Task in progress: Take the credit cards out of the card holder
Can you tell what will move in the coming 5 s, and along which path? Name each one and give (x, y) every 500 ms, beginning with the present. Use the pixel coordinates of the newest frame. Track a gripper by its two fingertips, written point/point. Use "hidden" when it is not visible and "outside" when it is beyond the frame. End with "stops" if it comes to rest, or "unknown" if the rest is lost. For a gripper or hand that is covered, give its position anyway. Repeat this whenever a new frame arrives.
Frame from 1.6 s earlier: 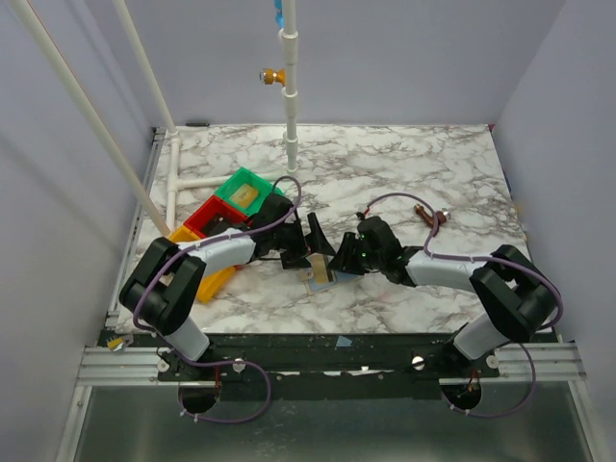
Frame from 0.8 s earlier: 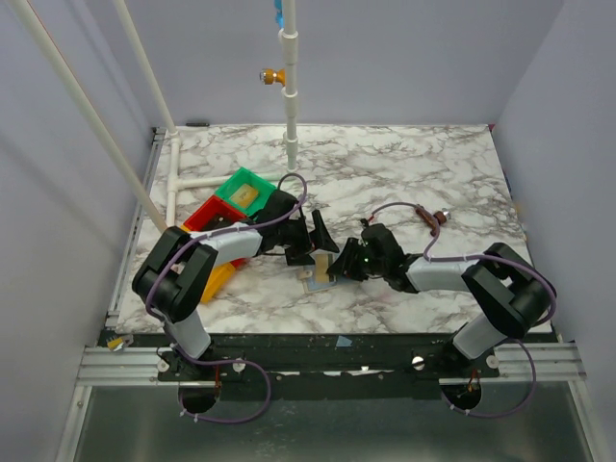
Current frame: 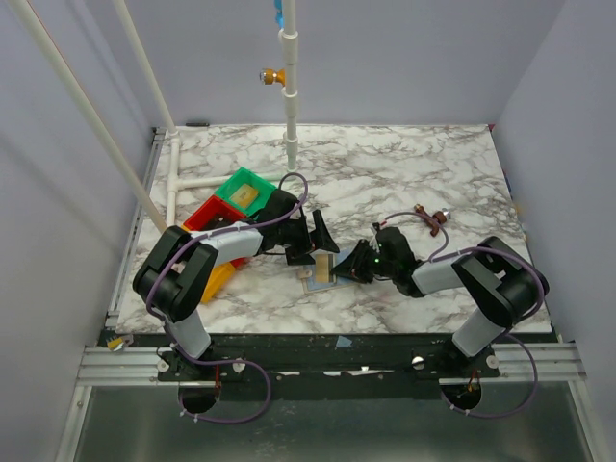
gold credit card: (325, 269) (327, 269) (328, 269) (334, 268) (340, 267) (342, 266) (344, 264) (346, 261) (346, 259) (345, 252) (342, 249)
robot's left gripper: (315, 261)/(338, 250) (314, 261)/(337, 250) (313, 260)/(336, 249) (313, 260)/(336, 249) (312, 260)/(335, 248) (312, 260)/(334, 248) (312, 260)/(334, 249) (310, 260)/(333, 249) (316, 253)/(338, 241) (325, 256)/(344, 241) (334, 258)/(348, 242)
robot's right gripper: (333, 270)/(335, 271) (336, 271)/(336, 271) (339, 271)/(339, 272) (345, 270)/(345, 270) (351, 265)/(351, 265) (354, 265)/(354, 265) (356, 262)/(356, 262) (358, 260)/(358, 260) (358, 258)/(358, 258) (356, 249)/(356, 249) (354, 245)/(354, 245)

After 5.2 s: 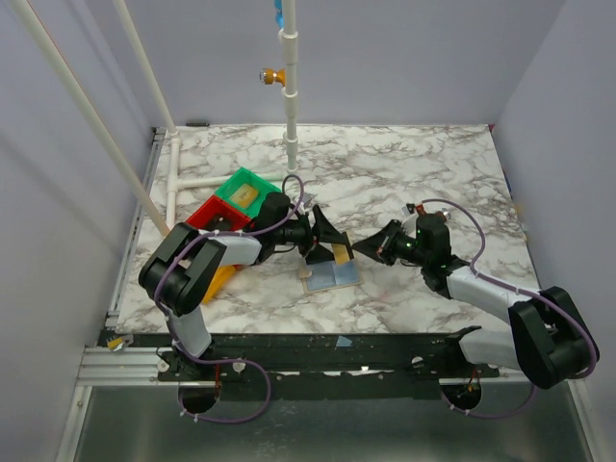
gold credit card: (342, 248) (341, 247) (340, 246) (321, 229) (282, 201) hidden hidden hidden (249, 196) stops
robot's left gripper: (338, 256)/(348, 242) (345, 245)/(345, 245) (345, 248)/(345, 248) (337, 231)/(337, 231) (285, 204)/(285, 204) (247, 192)/(247, 192) (240, 186)/(240, 186) (236, 186)/(236, 186) (236, 189)/(236, 189) stops
robot's right gripper: (354, 245)/(354, 245) (354, 245)/(355, 245) (350, 235)/(361, 249) (353, 234)/(367, 248) (354, 237)/(370, 251) stops

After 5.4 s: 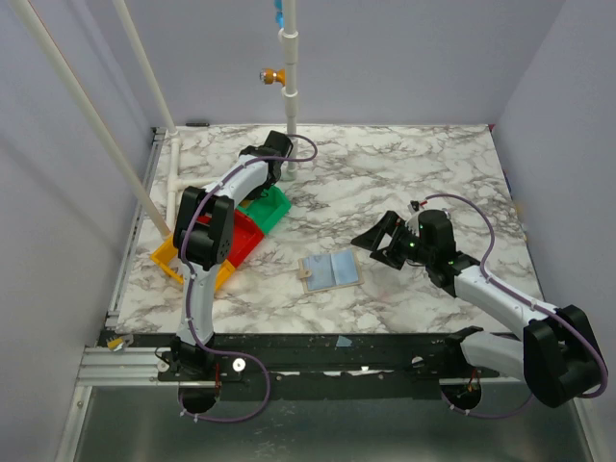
robot's left gripper: (231, 192)/(236, 196) (227, 192)/(240, 201) (222, 188)/(247, 203) (220, 181)/(247, 196) (225, 180)/(257, 189) (277, 219)/(308, 226) (300, 229)/(328, 233) (302, 224)/(329, 228) (301, 226)/(329, 229) (301, 232)/(328, 234) (296, 262)/(322, 260)
robot's right gripper: (354, 240)/(371, 254) (354, 240)/(371, 253) (354, 240)/(371, 253) (354, 239)/(371, 252) (354, 238)/(371, 251) (356, 233)/(372, 246) (358, 229)/(376, 239) (359, 228)/(378, 238) (356, 234)/(376, 245) (354, 246)/(373, 257) (350, 254)/(369, 267)

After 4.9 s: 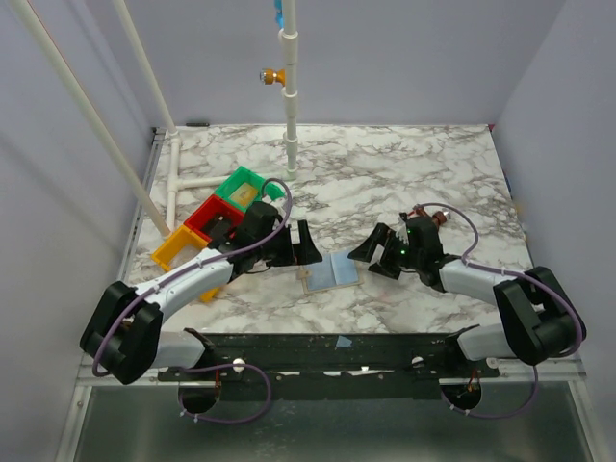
robot's left gripper: (295, 260)/(322, 258) (302, 273)/(326, 267) (304, 271)/(328, 265) (305, 272)/(329, 266) (306, 269)/(329, 263) (306, 267)/(329, 262) (300, 266)/(324, 263) (300, 275)/(323, 270) (307, 282)/(325, 271) (309, 282)/(323, 267) (309, 279)/(320, 262)
robot's right gripper: (350, 255)/(369, 267) (346, 255)/(364, 268) (343, 252)/(358, 267) (339, 247)/(351, 264) (338, 243)/(348, 261) (332, 247)/(342, 265) (323, 250)/(333, 268) (317, 248)/(328, 266) stops

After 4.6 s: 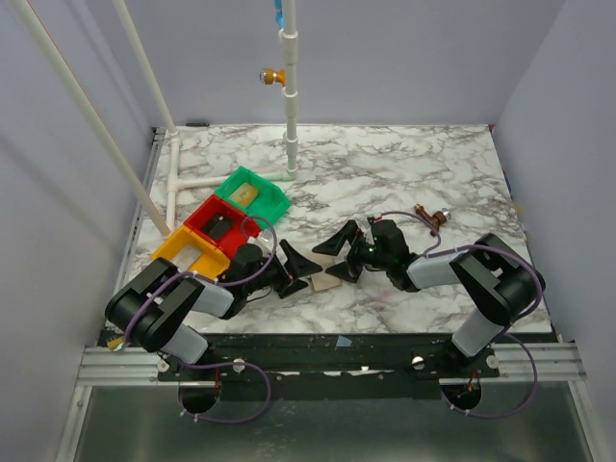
robot's left gripper: (308, 283)/(322, 267) (310, 280)/(320, 263) (310, 279)/(318, 260) (306, 274)/(311, 254) (312, 277)/(320, 256) (311, 275)/(321, 255) (310, 272)/(321, 253) (309, 270)/(320, 251) (301, 258)/(310, 239) (298, 258)/(308, 239) (304, 267)/(315, 248)

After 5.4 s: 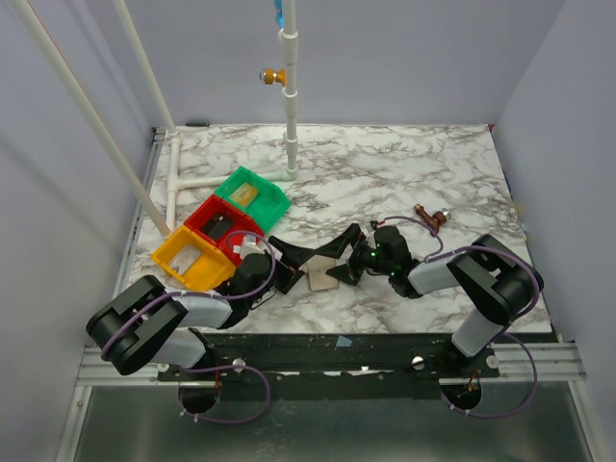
robot's left gripper: (303, 271)/(314, 251) (305, 276)/(315, 255) (307, 278)/(317, 257) (307, 279)/(315, 258) (308, 276)/(317, 255) (310, 273)/(319, 253) (309, 271)/(318, 250) (309, 262)/(315, 241) (308, 260)/(311, 239) (303, 259)/(305, 238) (301, 246)/(308, 228)
robot's right gripper: (315, 252)/(326, 272) (315, 252)/(326, 272) (316, 253)/(326, 274) (316, 254)/(326, 274) (317, 254)/(327, 275) (317, 254)/(327, 274) (317, 253)/(328, 273) (319, 256)/(329, 277) (318, 255)/(329, 276) (317, 255)/(328, 275) (324, 238)/(336, 256)

